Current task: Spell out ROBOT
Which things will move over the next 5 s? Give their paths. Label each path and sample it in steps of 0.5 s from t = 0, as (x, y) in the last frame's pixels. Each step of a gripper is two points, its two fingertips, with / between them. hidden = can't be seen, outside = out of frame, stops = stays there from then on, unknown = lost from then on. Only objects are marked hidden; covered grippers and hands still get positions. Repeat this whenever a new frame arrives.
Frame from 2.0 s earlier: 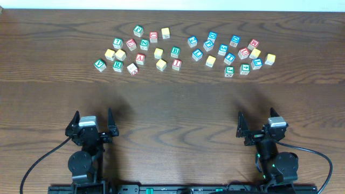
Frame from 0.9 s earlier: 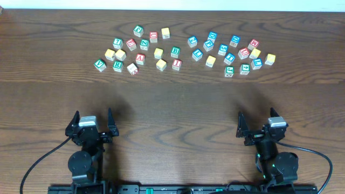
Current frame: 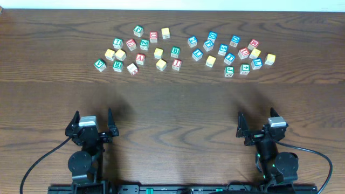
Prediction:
robot's left gripper: (80, 113)/(109, 110) (80, 113)/(109, 110) (80, 113)/(109, 110) (79, 112)/(108, 109) (79, 113)/(108, 109) (77, 103)/(107, 100) (72, 77)/(103, 75) (71, 71)/(102, 70) (70, 64)/(101, 62) (79, 63)/(107, 61) (83, 60)/(109, 58)
robot's right gripper: (242, 112)/(270, 109) (242, 112)/(270, 109) (242, 112)/(270, 109) (243, 110)/(272, 108) (255, 106)/(285, 109) (256, 106)/(287, 108) (259, 101)/(291, 104) (260, 68)/(295, 69) (247, 44)/(279, 41) (241, 48)/(269, 49) (238, 48)/(265, 48)

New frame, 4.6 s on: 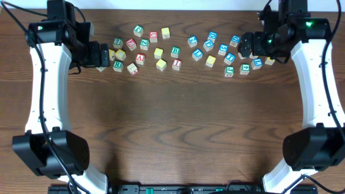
green R letter block: (118, 66) (118, 66) (118, 66) (118, 66) (118, 66) (118, 67) (117, 67) (120, 65) (130, 65) (149, 79) (157, 84)
robot's left gripper: (80, 64)/(108, 62) (85, 61)/(110, 59) (104, 62)/(121, 62) (109, 63)/(123, 63) (111, 61)/(123, 61) (112, 64)/(122, 64) (113, 65)/(119, 65) (111, 66)/(118, 65) (126, 62)/(133, 62) (149, 79)/(156, 80) (152, 83)/(159, 83)

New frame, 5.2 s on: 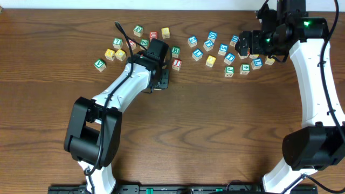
green R letter block: (158, 85) (163, 89) (165, 90) (165, 90) (165, 90) (165, 90) (163, 89) (162, 89) hidden hidden hidden
robot's left gripper: (154, 82)/(161, 82) (160, 88)/(166, 89) (162, 87)/(168, 88) (162, 87)/(168, 88) (161, 88)/(169, 88) (161, 87)/(169, 88) (159, 86)/(166, 87) stops

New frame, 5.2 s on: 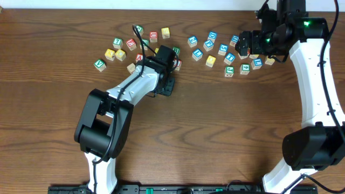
robot's left gripper: (157, 87)/(166, 90) (157, 87)/(166, 90) (158, 85)/(167, 87) (158, 84)/(167, 85) (154, 74)/(164, 74) (138, 54)/(149, 54) (125, 51)/(136, 50) (126, 48)/(137, 47) (127, 46)/(138, 47) (133, 46)/(144, 46) (151, 45)/(162, 47)
robot's right gripper: (237, 47)/(264, 47) (237, 47)/(264, 47) (237, 47)/(264, 47) (237, 47)/(264, 47) (237, 47)/(264, 47) (237, 47)/(264, 47) (237, 41)/(263, 41) (232, 42)/(258, 41) (226, 43)/(252, 42) (224, 43)/(249, 42) (230, 41)/(257, 43)

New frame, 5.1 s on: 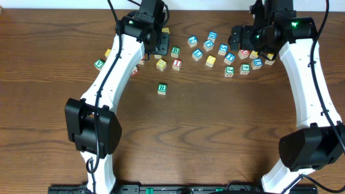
yellow O letter block: (158, 53) (158, 53) (158, 53) (158, 53) (158, 53) hidden hidden hidden hidden hidden (171, 87)
robot's left gripper: (152, 46)/(163, 47) (154, 43)/(164, 44) (153, 42)/(166, 43) (149, 46)/(162, 48) (150, 50)/(163, 52) (150, 52)/(163, 54) (153, 53)/(162, 55) (155, 52)/(161, 53) (151, 45)/(158, 46) (158, 67)/(166, 68) (168, 86)/(175, 88)

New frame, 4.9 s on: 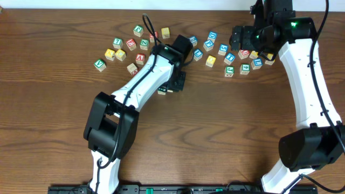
robot's left gripper: (166, 85)/(173, 87) (173, 90)/(180, 91) (174, 91)/(180, 92) (175, 89)/(181, 91) (172, 88)/(179, 89) (170, 88)/(177, 88) (168, 87)/(175, 87) (167, 87)/(175, 87) (166, 88)/(176, 88) (164, 85)/(177, 86) (166, 74)/(177, 75)

